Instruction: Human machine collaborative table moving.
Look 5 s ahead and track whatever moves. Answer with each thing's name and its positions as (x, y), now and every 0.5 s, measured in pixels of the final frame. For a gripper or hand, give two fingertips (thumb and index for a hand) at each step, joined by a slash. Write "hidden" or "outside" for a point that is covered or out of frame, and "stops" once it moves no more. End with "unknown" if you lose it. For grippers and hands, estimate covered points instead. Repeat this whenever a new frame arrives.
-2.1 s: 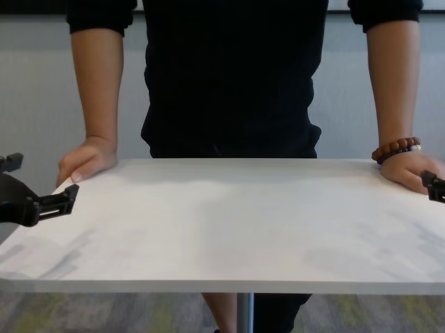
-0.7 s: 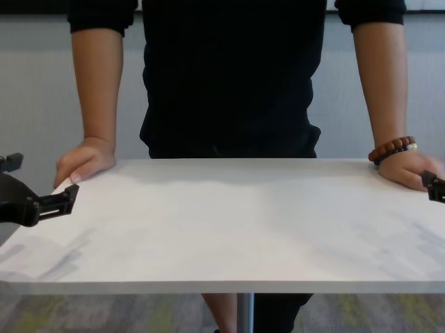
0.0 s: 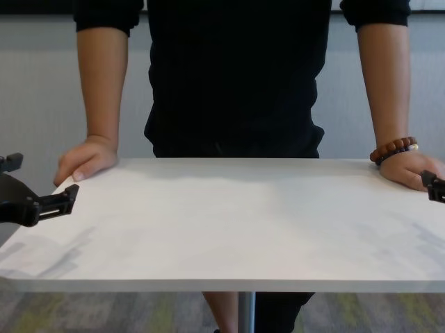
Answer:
white pedestal table: (238, 223) (239, 223) (240, 223) (239, 222) (238, 222) (238, 222) (238, 222) (238, 223) (235, 214) (236, 221) (236, 221)
left gripper: (75, 187)/(19, 156) (75, 187)/(19, 156) (73, 189)/(18, 157) (70, 192)/(16, 158) (60, 199)/(12, 163) (23, 225)/(1, 187) (6, 302)/(9, 266) (14, 332)/(25, 326) (45, 332)/(28, 273) (63, 332)/(36, 260) (87, 331)/(59, 255)
right gripper: (424, 173)/(444, 147) (424, 173)/(444, 147) (424, 173)/(444, 147) (423, 174)/(444, 148) (419, 179)/(444, 151) (398, 205)/(443, 166) (381, 250)/(425, 199) (369, 270)/(411, 212) (352, 311)/(386, 244) (359, 318)/(391, 247) (371, 321)/(399, 251)
hand on the left: (76, 178)/(56, 185) (74, 175)/(59, 184) (70, 174)/(64, 181) (70, 175)/(61, 183) (69, 176)/(59, 184) (69, 177)/(59, 185) (69, 177)/(59, 185) (67, 178)/(57, 186) (60, 172)/(54, 181) (63, 178)/(55, 187) (61, 179)/(53, 188)
hand on the right: (426, 189)/(444, 189) (429, 191)/(444, 191) (430, 192)/(444, 192) (429, 191)/(444, 192) (428, 191)/(444, 193) (432, 191)/(444, 195) (430, 191)/(444, 194) (428, 191)/(444, 195) (421, 177)/(444, 187) (426, 186)/(444, 191) (425, 185)/(444, 193)

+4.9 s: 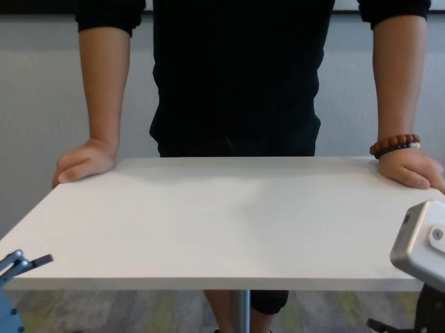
left gripper: (80, 332)/(51, 257) (113, 324)/(85, 249) (126, 323)/(100, 250) (136, 315)/(108, 246) (136, 302)/(109, 237) (133, 286)/(106, 225) (133, 283)/(105, 222) (133, 282)/(105, 220) (131, 280)/(104, 216) (131, 280)/(104, 217) (132, 284)/(106, 220)
right gripper: (369, 322)/(398, 251) (381, 319)/(404, 248) (386, 313)/(408, 241) (385, 305)/(407, 234) (385, 300)/(406, 230) (389, 299)/(409, 230) (387, 294)/(405, 226) (378, 290)/(396, 223) (372, 288)/(390, 222) stops
hand on the right: (426, 185)/(444, 193) (423, 183)/(444, 194) (423, 184)/(444, 194) (424, 184)/(444, 194) (425, 186)/(444, 195) (427, 187)/(444, 196) (426, 188)/(444, 196) (424, 187)/(444, 197) (422, 185)/(444, 196) (421, 183)/(444, 193) (416, 180)/(442, 186)

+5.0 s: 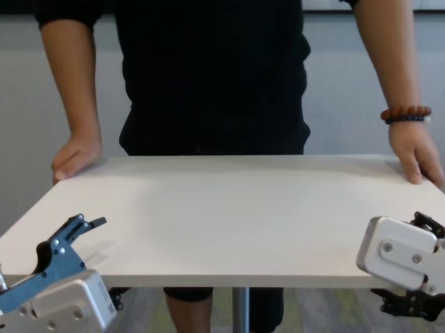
left gripper: (132, 284)/(106, 220) (134, 288)/(108, 225) (135, 293)/(111, 230) (138, 295)/(113, 232) (139, 292)/(115, 231) (140, 292)/(115, 230) (140, 292)/(115, 230) (140, 292)/(115, 230) (138, 287)/(117, 233) (132, 276)/(120, 241) (129, 269)/(122, 246)
hand on the left: (59, 176)/(55, 185) (75, 173)/(62, 178) (90, 170)/(69, 172) (102, 167)/(74, 168) (105, 167)/(77, 167) (108, 166)/(79, 164) (111, 165)/(82, 163) (113, 164)/(84, 162) (114, 163)/(89, 161) (113, 164)/(98, 159) (112, 164)/(104, 159)
hand on the right: (416, 180)/(442, 186) (415, 179)/(438, 183) (415, 178)/(435, 180) (414, 178)/(432, 178) (416, 178)/(434, 180) (415, 178)/(433, 179) (415, 178)/(433, 180) (414, 178)/(434, 181) (414, 178)/(434, 181) stops

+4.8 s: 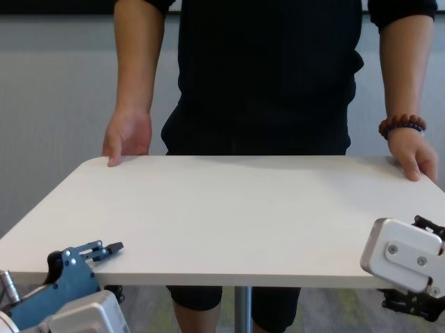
right gripper: (372, 284)/(389, 229) (373, 280)/(387, 234) (373, 276)/(385, 238) (374, 272)/(383, 243) (374, 272)/(383, 243) (374, 272)/(383, 243) (374, 272)/(383, 243) (374, 272)/(383, 243) (371, 276)/(381, 245) (368, 279)/(379, 245) (367, 280)/(378, 243)
hand on the left: (112, 164)/(104, 159) (112, 164)/(103, 159) (111, 164)/(103, 159) (111, 164)/(103, 159) (111, 164)/(102, 159) (111, 164)/(102, 159) (112, 164)/(95, 160) (113, 164)/(85, 163) (113, 164)/(81, 164) stops
hand on the right: (414, 178)/(435, 182) (417, 179)/(438, 185) (420, 181)/(440, 187) stops

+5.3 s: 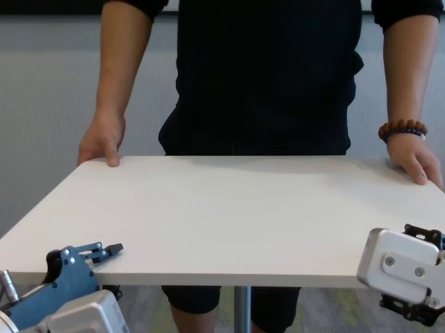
right gripper: (367, 280)/(378, 243) (366, 291)/(385, 228) (366, 293)/(387, 226) (366, 293)/(387, 226) (366, 293)/(386, 226) (366, 292)/(386, 228) (366, 291)/(384, 230) (367, 288)/(383, 233) (367, 284)/(380, 239) (368, 280)/(377, 245) (369, 275)/(375, 250)

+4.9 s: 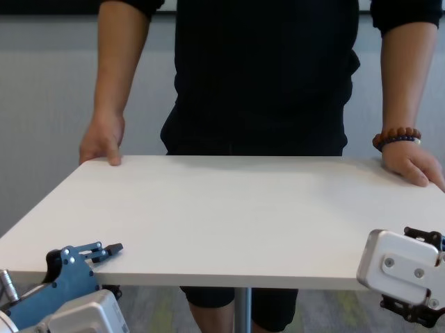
white pedestal table: (236, 219) (236, 219) (236, 219) (236, 219) (236, 219) (237, 217) (241, 212) (246, 200) (255, 185) (259, 175) (258, 164)
left gripper: (128, 267)/(122, 247) (128, 267)/(122, 247) (128, 267)/(122, 247) (128, 267)/(122, 247) (128, 267)/(122, 247) (130, 265)/(124, 245) (139, 256)/(133, 236) (145, 237)/(139, 216) (159, 223)/(153, 202) (170, 205)/(165, 185) (176, 192)/(171, 172)
right gripper: (369, 275)/(375, 250) (369, 273)/(375, 253) (369, 273)/(375, 253) (369, 273)/(375, 253) (369, 273)/(375, 253) (367, 271)/(373, 251) (360, 262)/(365, 241) (362, 243)/(368, 223) (371, 233)/(375, 210) (369, 222)/(380, 187) (357, 209)/(366, 175)
hand on the left: (115, 163)/(81, 165) (116, 162)/(77, 167) (118, 161)/(72, 172) (93, 175)/(57, 186) (72, 188)/(47, 195) (60, 194)/(42, 198) (63, 189)/(46, 194) (67, 178)/(49, 182) (79, 160)/(61, 165) (87, 148)/(68, 153) (88, 141)/(70, 146)
hand on the right: (424, 183)/(444, 191) (423, 183)/(444, 191) (425, 183)/(444, 191) (431, 185)/(444, 193) (439, 195)/(444, 200) (444, 200)/(444, 203) (444, 190)/(444, 196) (444, 173)/(444, 180) (444, 153)/(444, 161) (444, 149)/(444, 156) (444, 140)/(444, 146)

